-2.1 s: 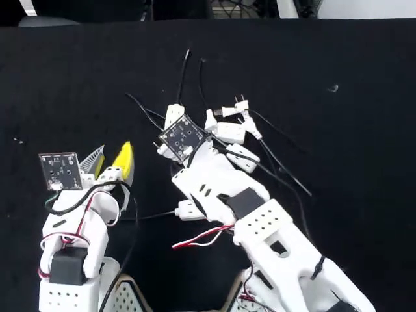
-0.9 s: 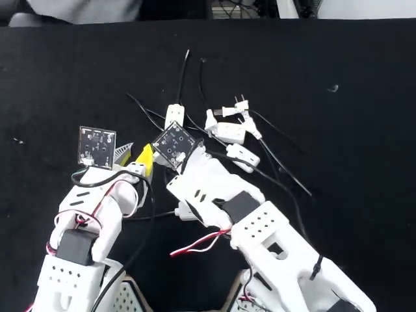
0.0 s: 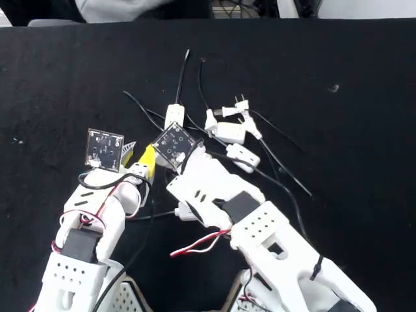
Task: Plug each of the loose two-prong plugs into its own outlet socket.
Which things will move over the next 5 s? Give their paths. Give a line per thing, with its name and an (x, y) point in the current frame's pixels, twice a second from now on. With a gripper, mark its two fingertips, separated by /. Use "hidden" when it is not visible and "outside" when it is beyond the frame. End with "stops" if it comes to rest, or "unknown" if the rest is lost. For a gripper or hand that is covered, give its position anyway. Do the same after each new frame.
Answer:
white two-prong plug with black cord: (163, 159) (164, 164) (164, 164) (166, 166) (170, 162) (170, 163) (167, 165) stops
left gripper: (136, 142)/(151, 144) (127, 142)/(142, 142) (136, 142)/(151, 146) (139, 153)/(155, 156) (138, 153)/(154, 156) (132, 148)/(148, 150) (137, 145)/(152, 147) (138, 149)/(154, 152) (138, 151)/(154, 154) (143, 152)/(159, 156) (138, 161)/(153, 164)
right gripper: (161, 164)/(168, 155) (163, 169)/(170, 160) (163, 169)/(170, 160) (164, 170)/(171, 161) (169, 167)/(176, 158) (168, 168)/(175, 158) (166, 170)/(172, 161) (166, 170)/(172, 161) (166, 170)/(172, 161) (166, 170)/(173, 161) (173, 174)/(179, 165)

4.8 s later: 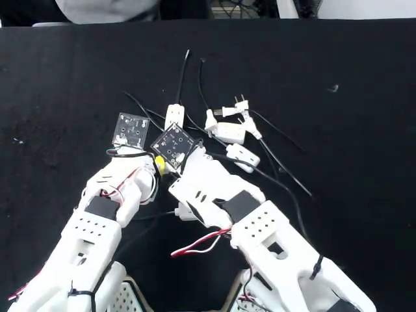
left gripper: (145, 153)/(161, 157) (127, 173)/(143, 176) (110, 194)/(124, 196) (107, 200)/(121, 202) stops
right gripper: (166, 170)/(173, 161) (183, 179)/(188, 169) (199, 189)/(203, 178) (203, 191)/(205, 180) (205, 196)/(204, 185) (205, 200)/(203, 189) (203, 204)/(201, 193) (203, 206)/(200, 195) (203, 207)/(200, 196) (204, 205)/(201, 194) (205, 200)/(201, 189)

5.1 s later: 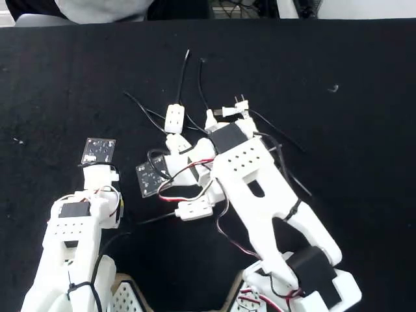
white outlet socket with black cord: (194, 209) (194, 209) (194, 209) (194, 209) (194, 209) (194, 209) (194, 209) (194, 209) (194, 209) (194, 211) (197, 218)
right gripper: (205, 200)/(202, 189) (204, 201)/(201, 190) (204, 202)/(201, 191) (204, 203)/(201, 191) (202, 205)/(199, 194) (200, 208)/(197, 197) (198, 211)/(195, 200) (198, 212)/(194, 201) (197, 211)/(194, 200) (194, 213)/(192, 202) (197, 219)/(196, 208)

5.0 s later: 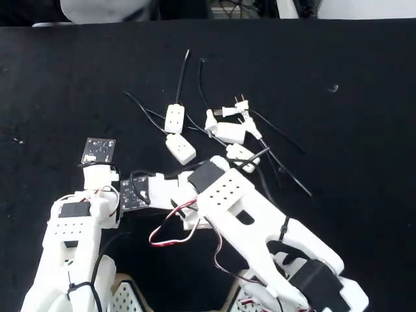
white outlet socket with black cord: (197, 218) (196, 218) (194, 219) (193, 219) (195, 223) (201, 215) (207, 208) (217, 199) (271, 182) hidden hidden
right gripper: (197, 219)/(196, 208) (196, 220)/(195, 209) (194, 220)/(192, 209) (193, 220)/(192, 209) (195, 224)/(195, 213) (201, 217)/(202, 206) (206, 210)/(209, 200) (216, 202)/(222, 192) (272, 184)/(280, 175) (342, 134)/(352, 131) (357, 108)/(368, 106)

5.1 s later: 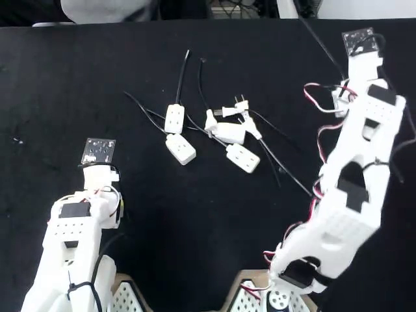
right gripper: (358, 105)/(369, 103) (367, 106)/(378, 104) (370, 107)/(385, 105) (362, 103)/(383, 99) (358, 94)/(379, 92) (360, 92)/(381, 90) (306, 109)/(328, 104) (252, 151)/(270, 141) (233, 168)/(249, 153) (233, 170)/(246, 155) (225, 188)/(236, 172)

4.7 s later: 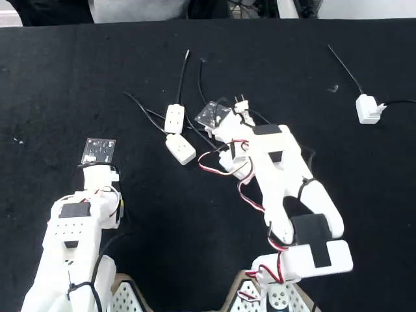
white outlet socket with black cord: (236, 165) hidden hidden hidden (209, 223) (209, 223) (209, 223) (209, 223) (209, 223) (204, 212) (195, 213)
left gripper: (107, 201)/(121, 203) (105, 201)/(120, 203) (104, 201)/(119, 203) (104, 201)/(118, 203) (104, 201)/(118, 203) (113, 201)/(127, 206) (125, 201)/(138, 210) (159, 212)/(170, 226) (178, 209)/(187, 230) (182, 204)/(188, 224) (176, 210)/(181, 229)
right gripper: (231, 172)/(244, 157) (221, 200)/(230, 182) (211, 228)/(217, 208) (208, 231)/(215, 210) (208, 229)/(216, 205) (233, 214)/(247, 199) (264, 195)/(286, 192) (271, 192)/(295, 190) stops

